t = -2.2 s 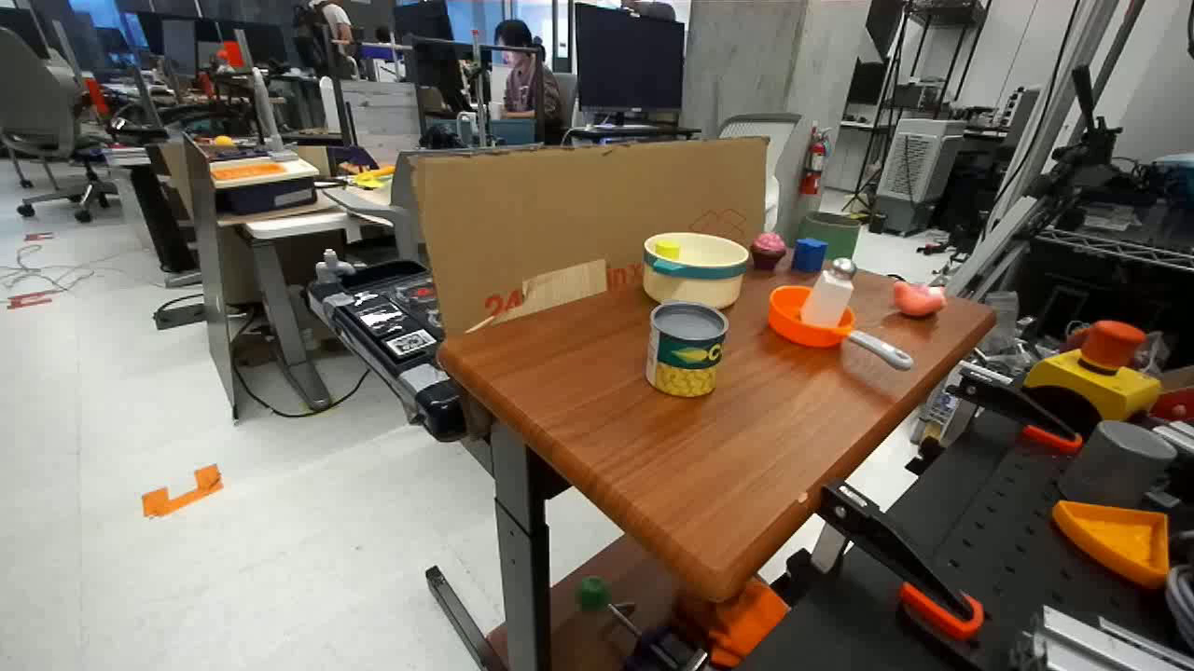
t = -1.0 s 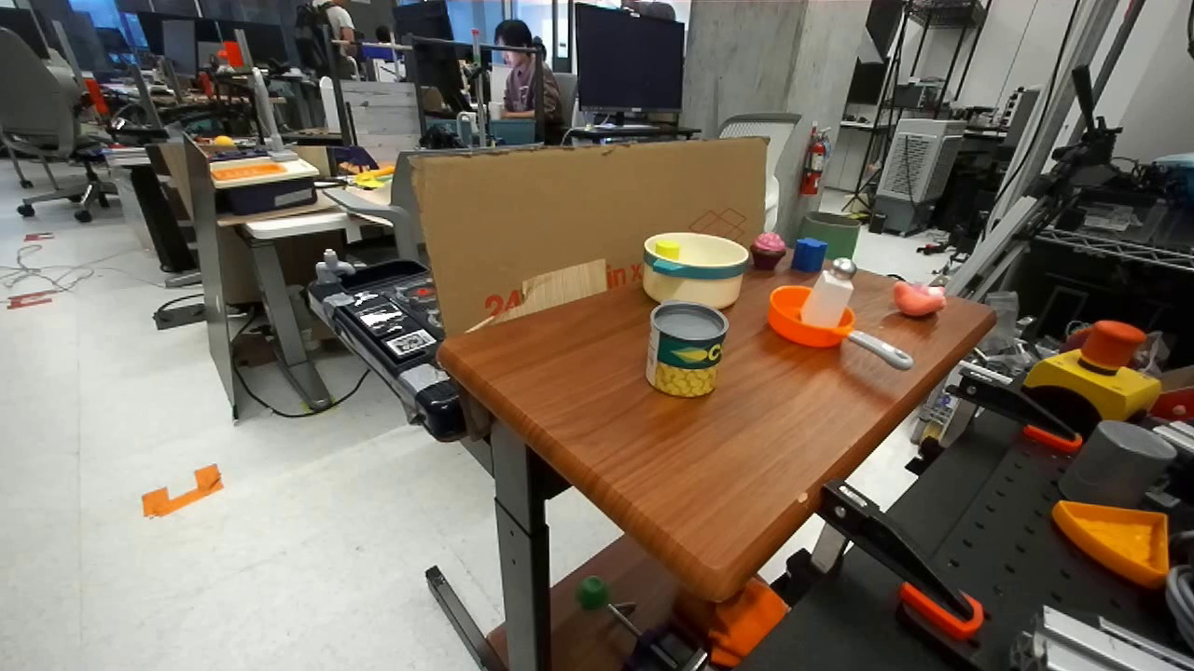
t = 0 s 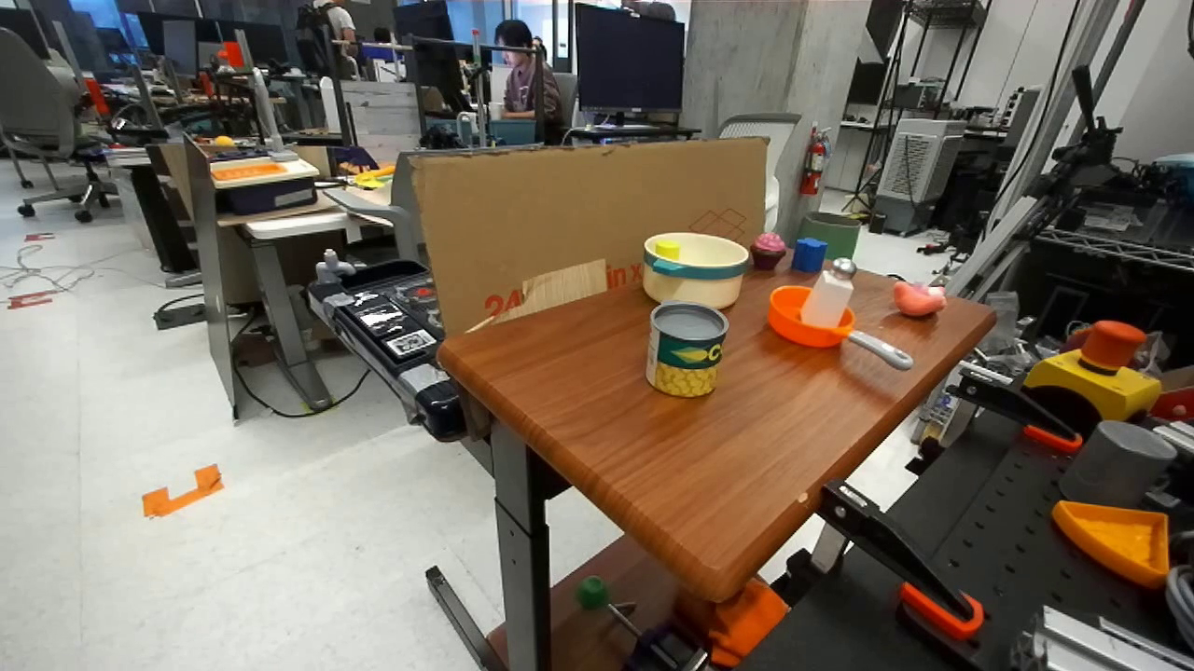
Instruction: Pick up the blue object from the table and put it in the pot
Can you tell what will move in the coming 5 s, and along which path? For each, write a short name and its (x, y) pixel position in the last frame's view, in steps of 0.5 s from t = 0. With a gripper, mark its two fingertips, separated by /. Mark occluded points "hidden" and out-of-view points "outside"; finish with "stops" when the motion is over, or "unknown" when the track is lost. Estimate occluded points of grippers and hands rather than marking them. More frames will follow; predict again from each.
gripper: outside outside outside outside outside outside outside outside outside/(893, 1) (966, 9)/(887, 18) (939, 36)/(859, 34)

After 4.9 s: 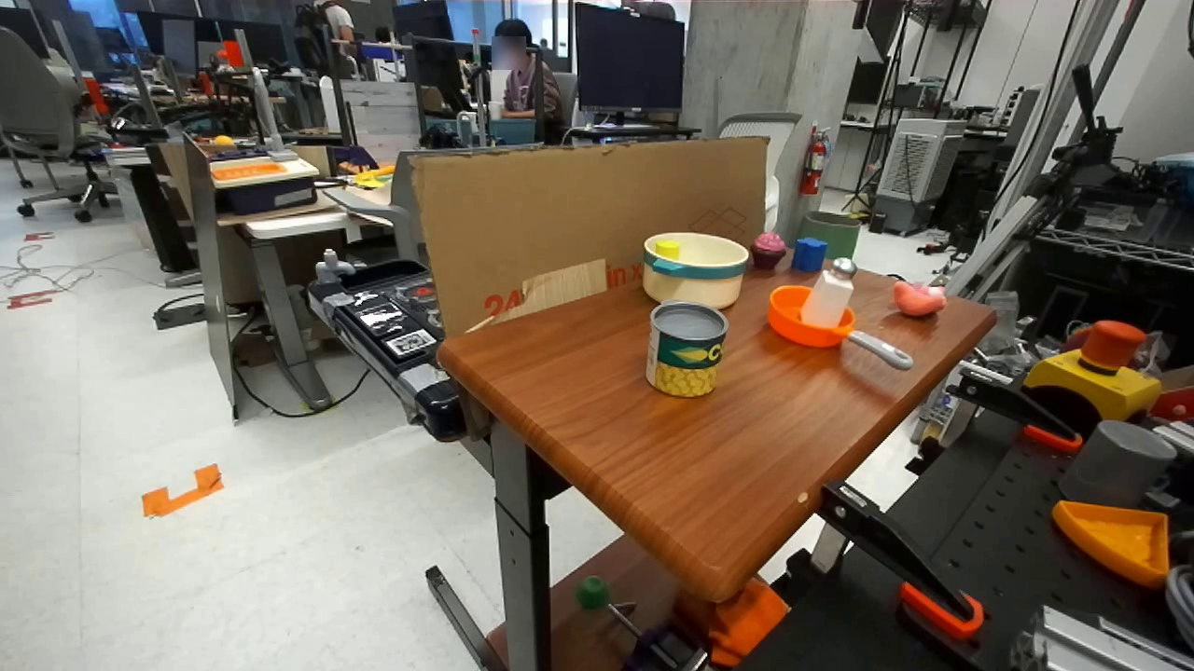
gripper: (943, 31)/(863, 30) (936, 38)/(859, 27) (954, 31)/(883, 11) (962, 31)/(890, 24) (962, 36)/(890, 30) (964, 71)/(892, 68) (966, 90)/(894, 89) (954, 91)/(884, 89) (931, 93)/(864, 90) (905, 93)/(841, 88) (900, 109)/(837, 103)

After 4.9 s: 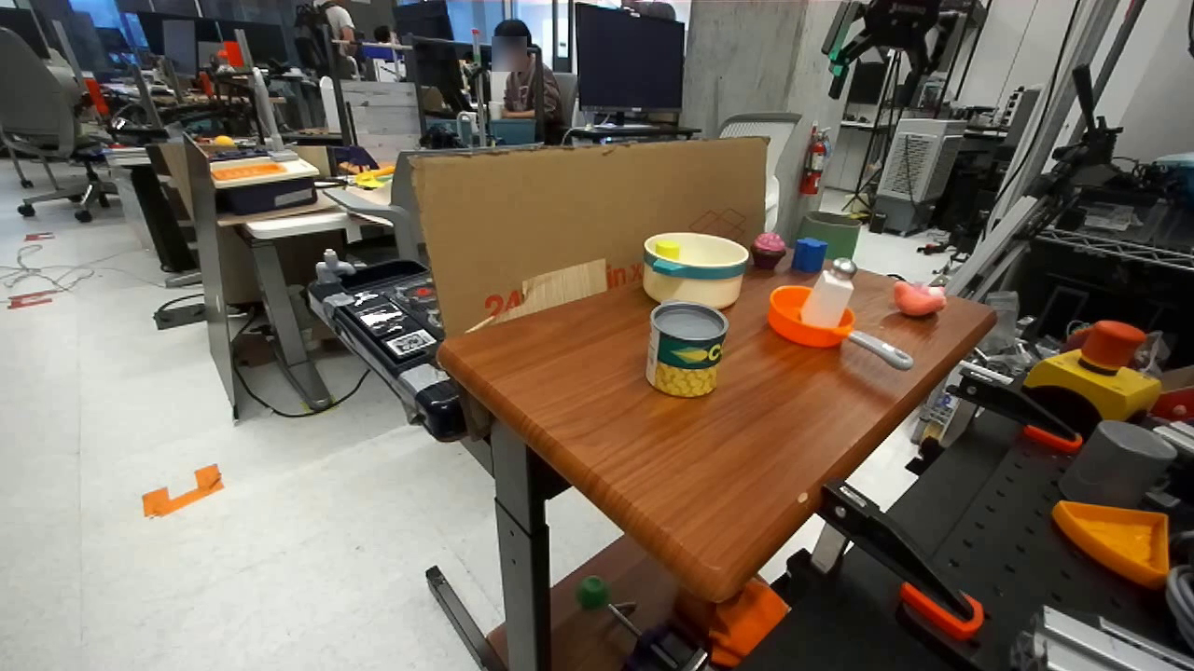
gripper: (900, 105)/(837, 99) (904, 138)/(840, 134) (898, 151)/(833, 145) (869, 117)/(806, 106) (871, 119)/(808, 109) (906, 147)/(842, 143) (926, 180)/(861, 181) (915, 172)/(851, 171) (912, 158)/(848, 154) (911, 164)/(846, 160) (893, 180)/(828, 177)

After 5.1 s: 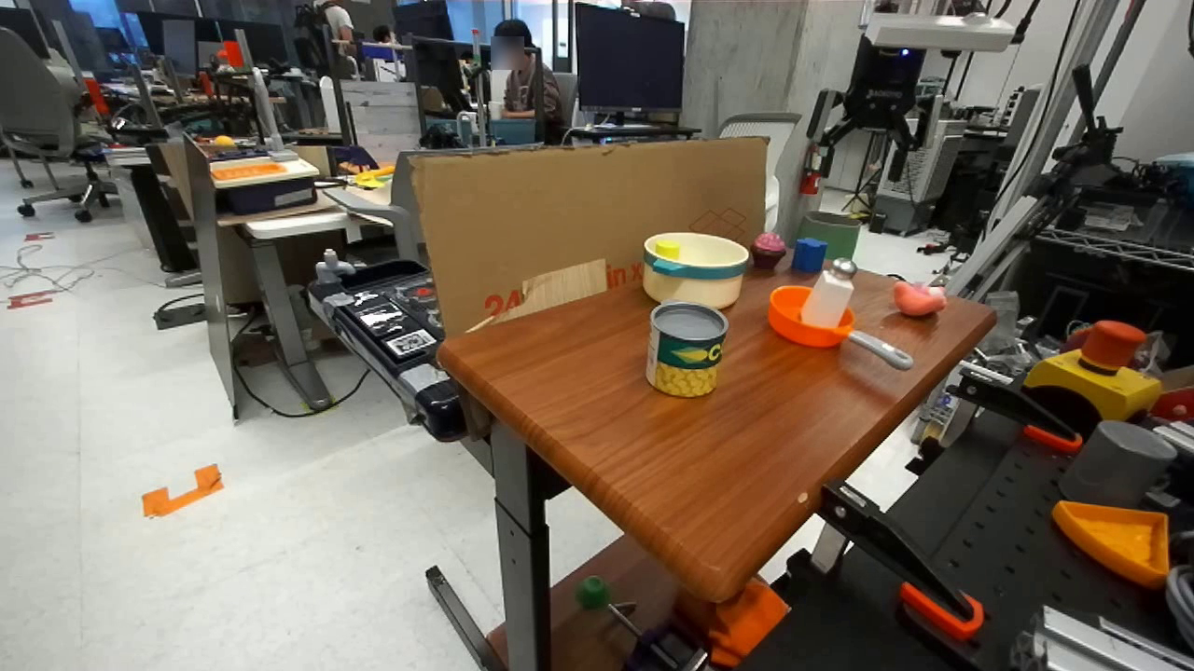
gripper: (891, 180)/(827, 178) (880, 185)/(817, 184) (871, 201)/(809, 202) (860, 210)/(797, 210) (855, 214)/(792, 213) (851, 225)/(790, 225) (848, 227)/(787, 227) (845, 225)/(785, 226) (846, 227)/(786, 228) (832, 236)/(800, 237) (818, 238)/(817, 238)

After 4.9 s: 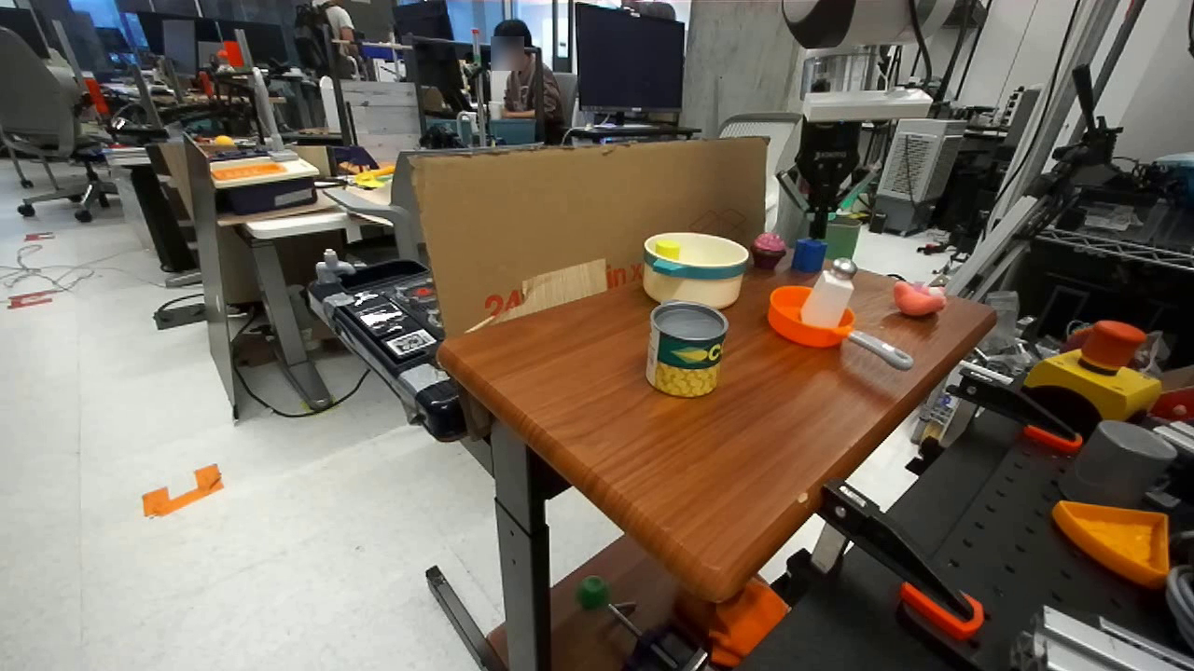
blue cube: (808, 255) (808, 255) (808, 255) (808, 255) (808, 255) (810, 256) (821, 257) (821, 256) (823, 248) (833, 236) (843, 235)
gripper: (820, 238)/(815, 238) (828, 236)/(807, 237) (845, 230)/(793, 233) (849, 234)/(791, 238) (850, 236)/(791, 240) (850, 241)/(792, 245) (840, 249)/(807, 253) (838, 249)/(809, 252) (836, 242)/(808, 245) (847, 230)/(819, 234) (858, 226)/(831, 232)

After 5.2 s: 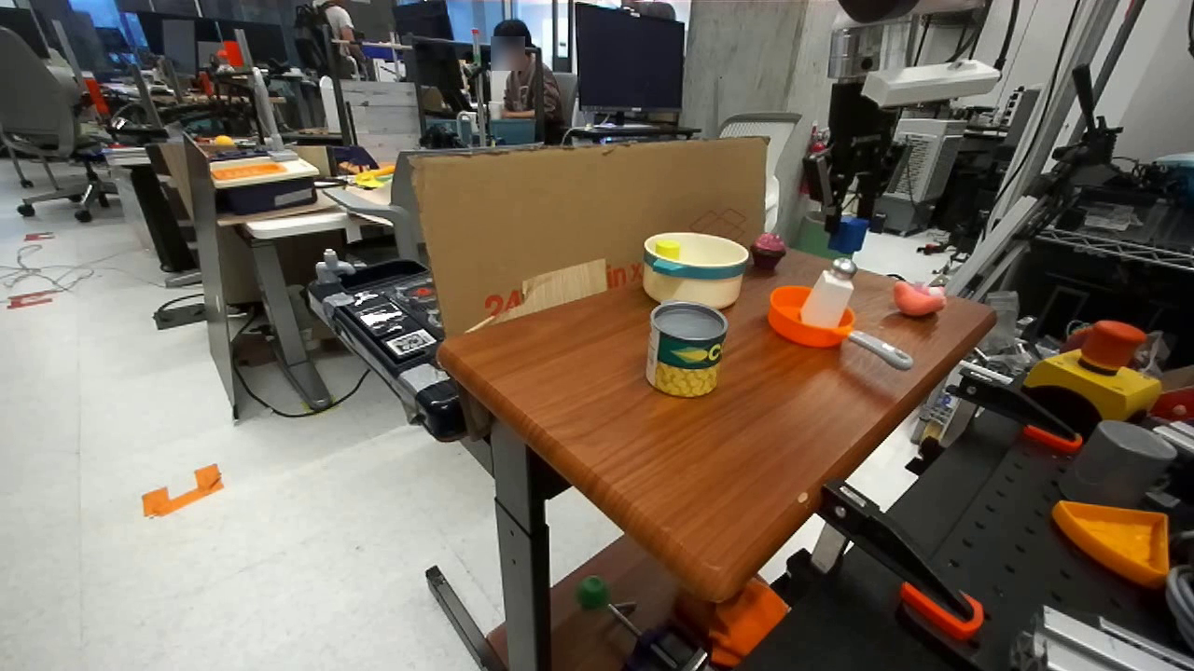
blue cube: (847, 235) (851, 238) (850, 234) (841, 228) (830, 229) (810, 229) (789, 228) (768, 226) (750, 212) (728, 201) (716, 205)
gripper: (861, 227)/(834, 232) (865, 231)/(839, 238) (864, 224)/(838, 231) (853, 218)/(829, 224) (842, 221)/(817, 226) (804, 204)/(778, 208) (778, 201)/(752, 205) (781, 219)/(756, 224) (766, 205)/(740, 211) (735, 183)/(708, 187) (727, 193)/(699, 198)

